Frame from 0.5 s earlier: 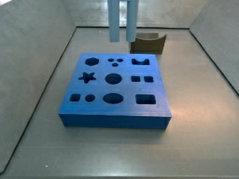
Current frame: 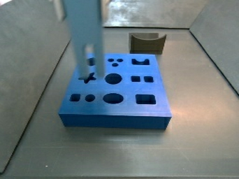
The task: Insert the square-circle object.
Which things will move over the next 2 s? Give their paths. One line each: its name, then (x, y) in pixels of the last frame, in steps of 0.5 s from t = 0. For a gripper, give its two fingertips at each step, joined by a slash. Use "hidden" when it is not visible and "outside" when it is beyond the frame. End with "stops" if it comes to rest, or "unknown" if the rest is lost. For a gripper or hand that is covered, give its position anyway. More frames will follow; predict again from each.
light blue square-circle peg: (85, 30) (80, 61) (76, 64) (76, 70) (75, 76)
robot gripper: (62, 19)/(104, 21) (59, 51)/(98, 54) (55, 54)/(93, 57) (57, 61)/(93, 65) (57, 67)/(91, 71)

